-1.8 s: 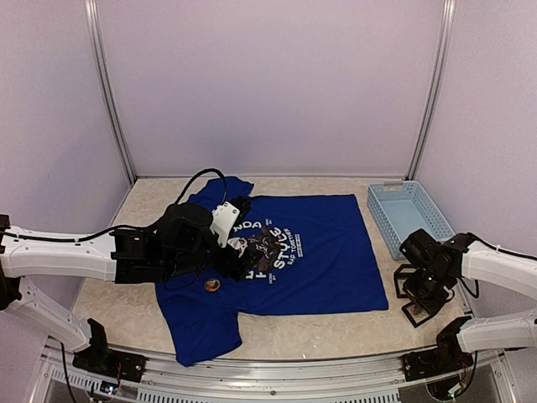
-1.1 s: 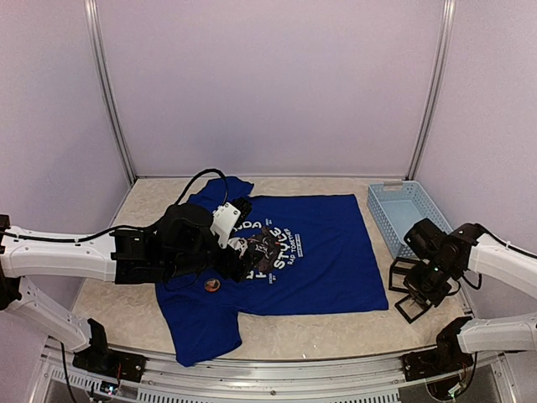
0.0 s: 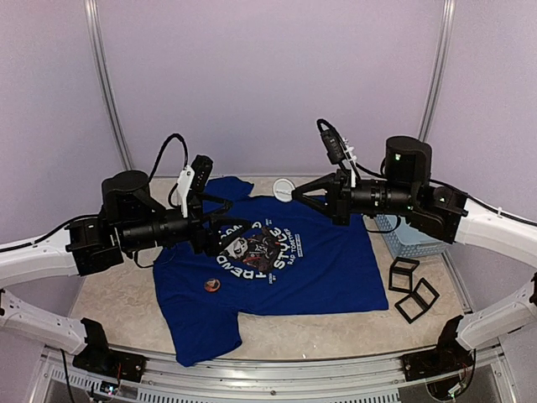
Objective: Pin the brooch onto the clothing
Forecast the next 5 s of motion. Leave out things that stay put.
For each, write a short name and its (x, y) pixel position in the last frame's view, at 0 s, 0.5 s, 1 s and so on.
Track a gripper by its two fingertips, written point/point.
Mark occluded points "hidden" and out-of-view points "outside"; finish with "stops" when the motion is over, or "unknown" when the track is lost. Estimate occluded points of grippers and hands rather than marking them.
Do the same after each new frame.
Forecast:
round brooch with white back: (284, 190) (276, 194) (262, 216) (253, 225) (247, 217) (238, 200) (234, 190) (232, 189) (235, 189) (244, 200) (245, 220)
robot's left gripper: (232, 204)/(250, 224) (242, 184)/(252, 212) (246, 196)/(254, 215) (251, 222)/(251, 223) (238, 212)/(238, 213) (219, 184)/(219, 184) (224, 185)/(224, 186) (227, 186)/(227, 186) (221, 183)/(233, 206) (213, 185)/(229, 219) (229, 208)/(235, 224)
robot's right gripper: (293, 195)/(293, 194) (289, 197)/(289, 197) (274, 222)/(274, 222) (265, 230)/(265, 230) (268, 233)/(266, 202) (258, 211)/(257, 188) (243, 202)/(243, 194) (240, 199)/(240, 199) (241, 198)/(241, 198) (254, 202)/(254, 202) (254, 226)/(254, 226)

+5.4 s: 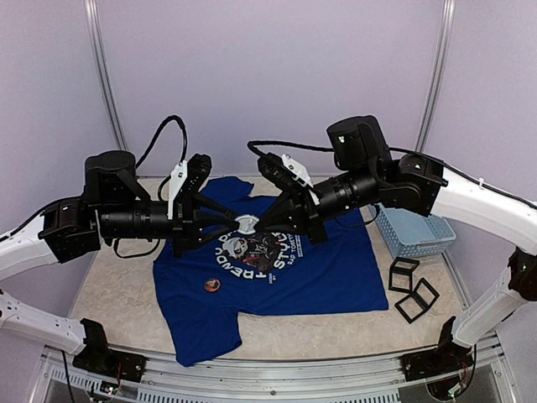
round brooch with white back: (247, 224) (246, 221) (240, 214) (240, 214) (238, 214) (239, 217) (239, 218) (240, 213) (291, 239) (320, 264) (308, 232)
robot's left gripper: (236, 216)/(238, 224) (238, 227)/(238, 227) (231, 217)/(231, 217) (231, 218)/(231, 218) (230, 219)/(230, 219) (230, 221)/(230, 221) (230, 222)/(230, 222) (231, 215)/(235, 226) (205, 246)/(221, 250) (184, 296)/(198, 297) (224, 258)/(240, 264)
robot's right gripper: (255, 228)/(255, 228) (255, 237)/(254, 210) (250, 229)/(247, 203) (241, 224)/(239, 213) (237, 220)/(236, 217) (241, 236)/(235, 217) (248, 217)/(247, 212) (247, 214)/(247, 214) (294, 235)/(294, 235) (325, 267)/(325, 267) (315, 235)/(315, 235)

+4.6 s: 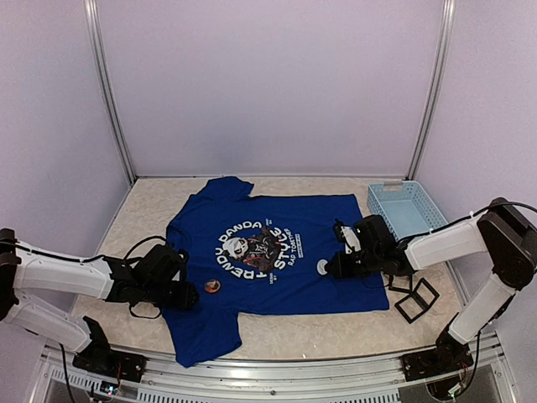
round brooch with white back: (323, 267) (306, 227) (280, 242) (268, 247) (257, 264) (256, 273) (255, 281) (254, 287) (253, 292) stops
blue printed T-shirt: (262, 261) (262, 261) (262, 261) (262, 262) (263, 264) (264, 265) (264, 266) (265, 270) stops
robot's left gripper: (184, 296)/(198, 298) (231, 259)/(247, 267) (233, 279)/(249, 293) (244, 290)/(245, 290) (249, 284)/(249, 284) (251, 285)/(251, 285) (251, 285)/(251, 285) (245, 287)/(251, 293) (236, 282)/(242, 290) stops
robot's right gripper: (327, 267)/(327, 267) (310, 228)/(310, 228) (285, 242)/(285, 242) (273, 249)/(273, 248) (262, 266)/(262, 266) (261, 273)/(261, 273) (260, 284)/(260, 283) (260, 287)/(260, 287) (258, 294)/(258, 294) stops

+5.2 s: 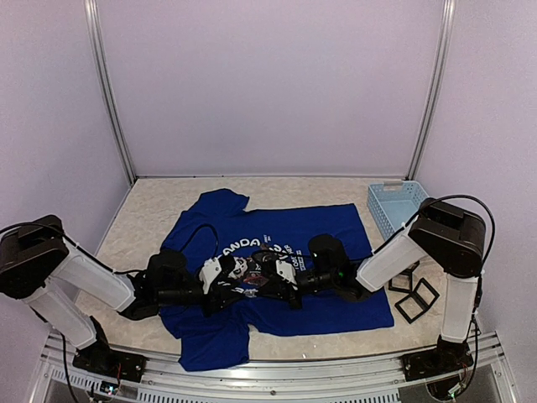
robot's left gripper: (239, 285)/(244, 295) (248, 292)/(248, 294) (248, 293)/(248, 294) (247, 293)/(247, 293) (248, 295)/(248, 295) (247, 294)/(247, 294) (250, 291)/(250, 291) stops
robot's right gripper: (256, 295)/(256, 294) (256, 295)/(256, 295) (260, 293)/(260, 286) (262, 305)/(263, 300) (266, 300)/(266, 299) (265, 295)/(266, 282) (264, 296)/(264, 296) (264, 293)/(264, 293) (266, 296)/(266, 295) (271, 303)/(272, 291) (263, 299)/(263, 273)

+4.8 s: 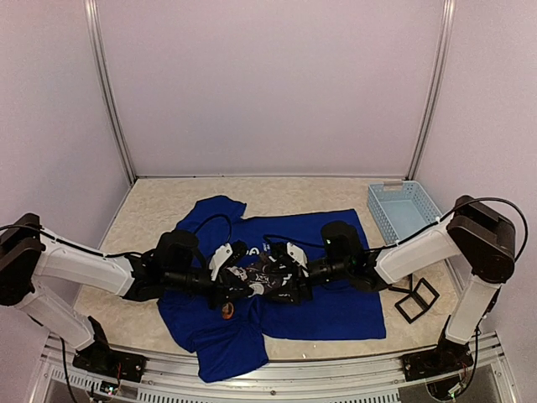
round brooch with white back: (256, 289) (256, 287) (256, 286) (255, 285) (255, 280) stops
robot's left gripper: (252, 291)/(252, 291) (252, 289)/(252, 289) (252, 288)/(252, 289) (251, 288)/(251, 288) (250, 282)/(252, 286) (251, 284)/(251, 285) stops
robot's right gripper: (265, 297)/(265, 272) (259, 298)/(258, 276) (254, 296)/(253, 282) (254, 293)/(254, 291) (255, 287)/(255, 287) (257, 287)/(257, 287) (258, 284)/(258, 282) stops

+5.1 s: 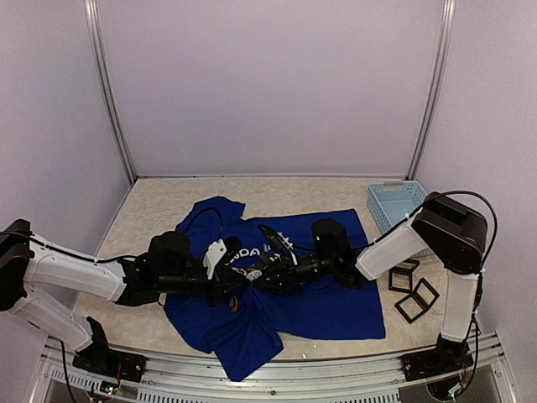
blue printed T-shirt: (269, 279) (269, 279) (269, 279) (269, 279) (269, 279) (269, 280) (268, 280) (268, 280) (268, 276) (268, 270) (268, 264)
robot's left gripper: (248, 282)/(249, 282) (249, 283)/(249, 284) (248, 284)/(248, 284) (248, 283)/(248, 284) (249, 284)/(249, 285) (250, 291)/(250, 291) (262, 294)/(267, 310) (251, 299)/(256, 331) (192, 249)/(207, 251) (188, 206)/(201, 205) (187, 198)/(206, 198)
robot's right gripper: (254, 283)/(255, 280) (256, 284)/(257, 279) (253, 281)/(253, 278) (254, 281)/(254, 279) (254, 283)/(254, 278) (260, 274)/(260, 264) (275, 259)/(281, 247) (303, 243)/(312, 236) (338, 233)/(338, 232) (341, 206)/(341, 205) (317, 198)/(317, 198)

